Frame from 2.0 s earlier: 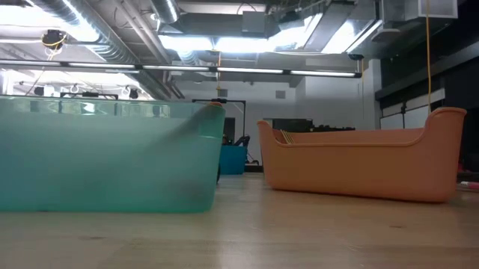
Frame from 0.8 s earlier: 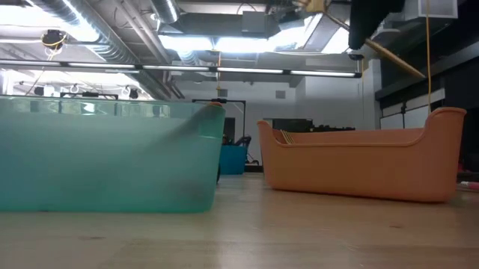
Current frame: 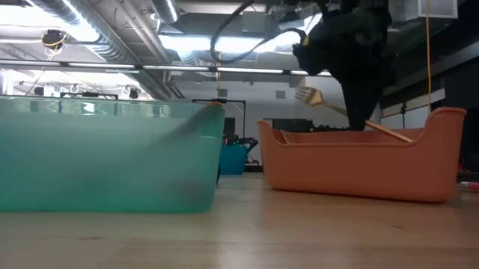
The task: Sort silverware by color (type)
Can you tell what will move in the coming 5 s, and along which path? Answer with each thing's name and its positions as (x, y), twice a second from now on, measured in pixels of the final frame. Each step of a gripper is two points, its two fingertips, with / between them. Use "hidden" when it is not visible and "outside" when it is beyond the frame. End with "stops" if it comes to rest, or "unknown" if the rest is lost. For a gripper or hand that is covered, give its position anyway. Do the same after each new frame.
gold fork: (356, 117) (358, 137) (358, 137) (353, 151) (350, 160) stops
robot's right gripper: (358, 131)/(358, 131) (354, 151)/(354, 151) (354, 151)/(354, 151) (354, 151)/(355, 151) (347, 150)/(353, 152) (346, 150)/(353, 152) (346, 150)/(353, 152) (346, 150)/(353, 152) (338, 134)/(345, 138) (294, 72)/(302, 81) (273, 20)/(279, 36)

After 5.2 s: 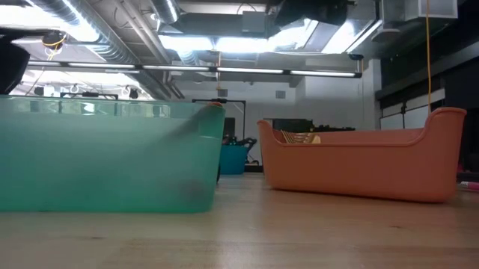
black fork: hidden hidden hidden hidden (6, 96) (44, 58) (101, 26) (155, 17) (180, 14) (186, 16) (187, 16)
robot's left gripper: outside outside outside outside outside (17, 36)/(18, 35) (141, 22)/(141, 21) (175, 3)/(175, 3) (192, 4)/(192, 3) stops
robot's right gripper: (273, 8)/(279, 26) (275, 5)/(280, 23) (275, 5)/(281, 23) (282, 3)/(286, 22) outside/(302, 2) outside/(314, 4) outside/(264, 3) outside outside/(186, 2) (184, 1)/(192, 8) (190, 4)/(199, 10)

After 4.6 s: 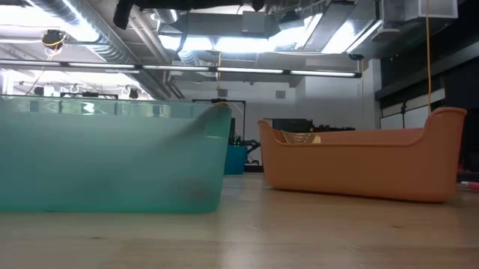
black fork: (187, 16) (187, 16) (189, 14) (192, 11) (195, 7) (199, 11) (206, 14) (230, 20) (285, 57) (304, 103) (310, 132)
robot's left gripper: (192, 5)/(193, 5) (192, 5)/(192, 5) (193, 2)/(193, 1) outside outside outside outside outside outside stops
robot's right gripper: (185, 1)/(193, 7) (189, 3)/(199, 10) (187, 1)/(197, 8) (189, 5)/(199, 12) (189, 5)/(198, 11) (193, 8)/(195, 9) (195, 9)/(195, 9) (220, 7)/(220, 7) (287, 66)/(287, 66) (311, 114)/(311, 114) (309, 143)/(309, 143)

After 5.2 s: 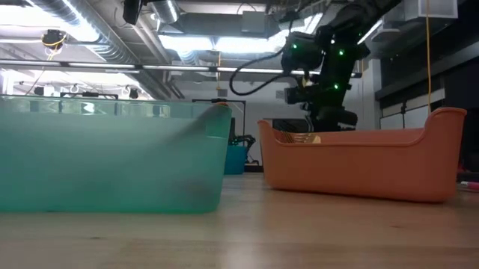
robot's left gripper: outside outside outside outside outside outside outside (194, 7)/outside stops
robot's right gripper: (311, 152)/(311, 152) (312, 161)/(312, 161) (308, 159)/(308, 159) (308, 161)/(307, 159) (308, 161)/(306, 159) (294, 144)/(293, 143) (317, 110)/(315, 110) (368, 95)/(364, 95) (405, 83)/(401, 84) (450, 124)/(442, 124) (473, 138)/(465, 138)

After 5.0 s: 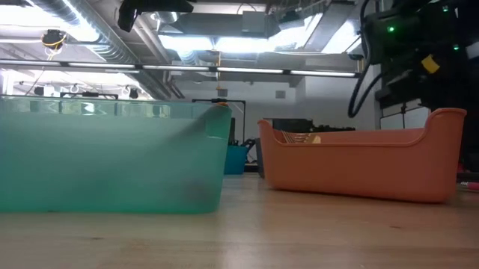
robot's right gripper: (473, 138)/(465, 138) (460, 141)/(459, 141) (447, 143)/(450, 142) (446, 143)/(450, 142) (442, 143)/(452, 143) (440, 143)/(450, 143) (451, 173)/(461, 173) (462, 192)/(474, 191) (463, 193)/(474, 192) (466, 193)/(469, 193) (468, 193)/(468, 193)

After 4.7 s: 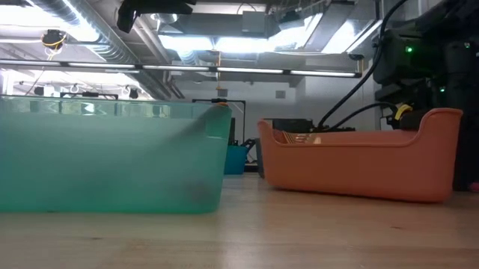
pink-handled utensil: (470, 187) (470, 187) (470, 187) (470, 187) (469, 186) (469, 186) (469, 186) (470, 187) (470, 188) (469, 182) (468, 175)
robot's right gripper: (467, 193)/(468, 193) (467, 192)/(467, 192) (468, 193)/(473, 193) (462, 190)/(471, 190) (454, 181)/(462, 181) (462, 183)/(468, 182) (459, 185)/(465, 184) (463, 196)/(470, 194) (466, 196)/(468, 195) (467, 195)/(468, 195) (457, 165)/(457, 165)

